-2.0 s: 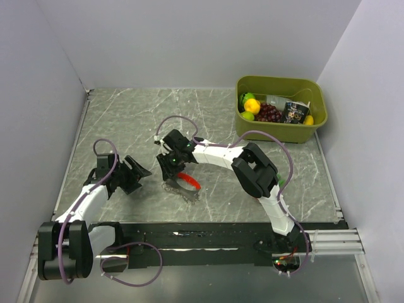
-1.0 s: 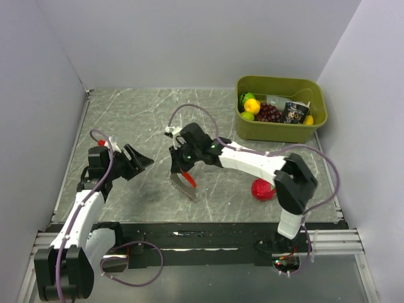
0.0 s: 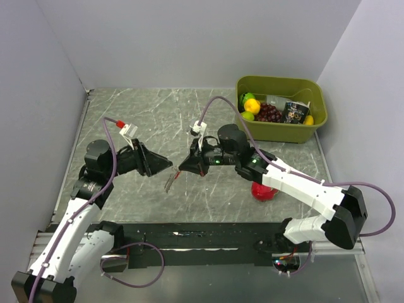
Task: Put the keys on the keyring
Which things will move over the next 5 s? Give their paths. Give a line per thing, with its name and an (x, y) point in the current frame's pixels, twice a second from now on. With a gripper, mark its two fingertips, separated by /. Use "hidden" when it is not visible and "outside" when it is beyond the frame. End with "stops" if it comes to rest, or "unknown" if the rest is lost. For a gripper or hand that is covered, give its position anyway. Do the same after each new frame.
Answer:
metal keyring holder with red handle: (172, 180) (186, 181) (184, 179) (179, 178) (183, 184) (187, 185) (186, 185) (186, 179) (186, 177) (185, 175) (188, 172)
robot's left gripper: (167, 159)/(172, 162) (172, 160)/(175, 164) (172, 158)/(175, 161) (178, 163)/(180, 166) (183, 165)/(184, 167) (181, 164)/(184, 168) (180, 168)/(182, 171) (182, 169)/(182, 169) (181, 168)/(181, 168) (179, 164)/(179, 164) (180, 161)/(180, 161)
robot's right gripper: (179, 167)/(179, 167) (180, 166)/(180, 166) (181, 166)/(181, 166) (182, 168)/(182, 168) (183, 170)/(183, 170) (184, 171)/(184, 171) (184, 170)/(184, 170) (184, 168)/(184, 168) (187, 165)/(194, 150) (195, 160)/(199, 145) (184, 169)/(185, 159)

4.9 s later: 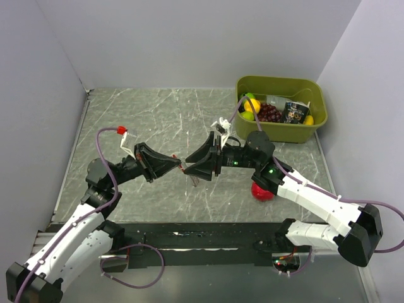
metal keyring holder with red handle: (187, 172) (190, 174) (188, 176) (196, 181) (191, 189) (192, 187) (198, 180) (204, 182) (198, 178) (192, 174) (186, 173)
robot's left gripper: (180, 161)/(180, 161) (183, 163)/(183, 163) (183, 163)/(184, 166) (183, 154)/(187, 167) (186, 160)/(188, 168) (192, 166)/(193, 171) (194, 169)/(194, 171) (196, 171)/(196, 171) (193, 169)/(193, 169) (184, 163)/(184, 163) (178, 166)/(178, 166)
robot's right gripper: (184, 170)/(185, 159) (184, 163)/(185, 160) (186, 162)/(186, 162) (192, 166)/(192, 166) (194, 174)/(194, 174) (193, 172)/(193, 172) (194, 172)/(194, 172) (196, 171)/(196, 171) (195, 175)/(197, 156) (206, 161)/(213, 141) (205, 161)/(212, 141)

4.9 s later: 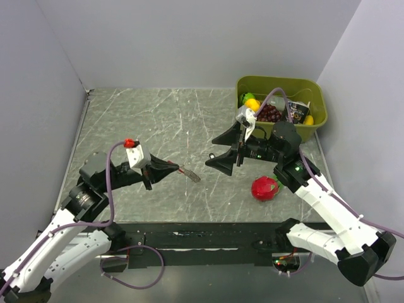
metal keyring holder with red handle: (186, 172) (182, 174) (183, 176) (183, 183) stops
robot's left gripper: (178, 166)/(178, 166) (176, 169)/(176, 169) (177, 169)/(177, 169) (178, 174)/(178, 174) stops
robot's right gripper: (205, 161)/(212, 141) (203, 163)/(209, 144) (202, 160)/(210, 144) (204, 163)/(216, 150) (209, 166)/(224, 156) (210, 160)/(223, 155) (210, 164)/(218, 161) (212, 165)/(217, 163) (215, 163)/(215, 163) (212, 159)/(212, 159) (209, 166)/(218, 162)

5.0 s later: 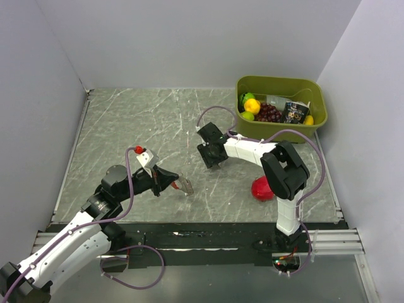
robot's right gripper: (209, 166)/(218, 162) (209, 164)/(216, 161) (211, 162)/(212, 162) (208, 159)/(208, 159) (207, 164)/(215, 160) (205, 162)/(211, 159) (206, 162)/(211, 160) (208, 162)/(213, 160) (212, 165)/(217, 162) stops

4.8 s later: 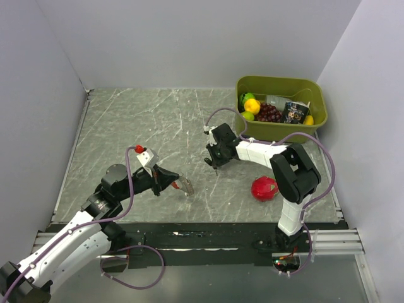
small black-headed key: (209, 162) (211, 163) (208, 161) (207, 167) (203, 172) (197, 177) (193, 179) stops
robot's right gripper: (214, 165)/(216, 164) (215, 164)/(215, 164) (212, 157)/(212, 157) (209, 162)/(209, 162) (205, 165)/(205, 165) (196, 168)/(196, 168) (192, 174)/(192, 174) stops

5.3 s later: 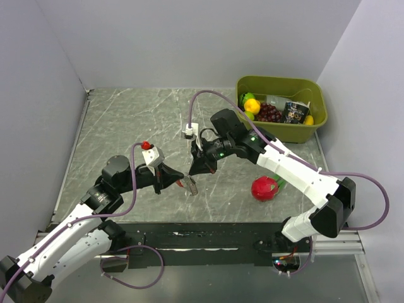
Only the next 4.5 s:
metal keyring holder with red handle: (188, 184) (187, 184) (185, 183) (189, 182) (191, 180) (194, 180) (194, 181) (194, 183) (198, 185) (201, 189)
small black-headed key: (192, 180) (192, 180) (191, 178) (191, 178) (192, 177) (194, 177) (195, 179) (196, 178) (200, 181) (205, 184)
robot's left gripper: (183, 175)/(183, 175) (183, 175)/(183, 175) (182, 175)/(182, 175) (183, 175)/(183, 175) (184, 175)/(184, 175) (186, 174)/(186, 174) (187, 173)/(187, 173) (186, 173)/(186, 173) (183, 160)/(185, 173) (191, 161)/(192, 171)
robot's right gripper: (189, 174)/(189, 174) (189, 173)/(189, 173) (189, 173)/(189, 173) (194, 177)/(197, 161) (197, 179)/(193, 164) (193, 179)/(190, 167) (189, 176)/(188, 171) (188, 173)/(188, 173) (195, 173)/(195, 173) (201, 180)/(201, 180)

